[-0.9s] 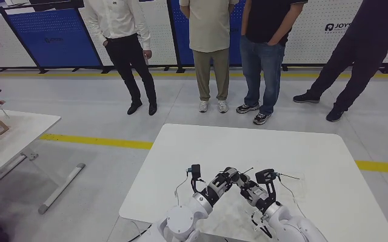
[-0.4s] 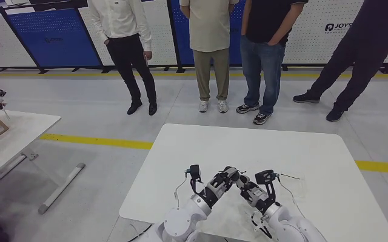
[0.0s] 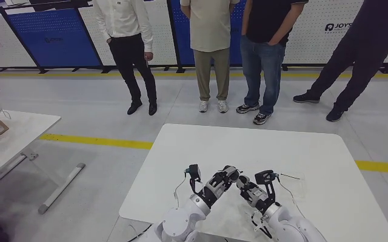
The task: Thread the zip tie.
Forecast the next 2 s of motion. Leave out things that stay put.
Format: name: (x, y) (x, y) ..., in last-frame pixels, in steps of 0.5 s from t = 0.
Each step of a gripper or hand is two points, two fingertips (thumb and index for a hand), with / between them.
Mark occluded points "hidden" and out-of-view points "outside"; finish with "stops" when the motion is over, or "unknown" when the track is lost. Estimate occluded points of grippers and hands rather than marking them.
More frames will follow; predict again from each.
black zip tie: (236, 172) (235, 169) (224, 165) (220, 161) (217, 159)
robot's left gripper: (235, 166)/(235, 166) (232, 164)/(232, 163) (220, 160)/(220, 160) (216, 157)/(216, 156) (212, 154)/(212, 154)
robot's right gripper: (236, 179)/(236, 179) (236, 178)/(245, 175) (264, 180)/(281, 177) (277, 174)/(289, 176) (312, 171)/(312, 179)

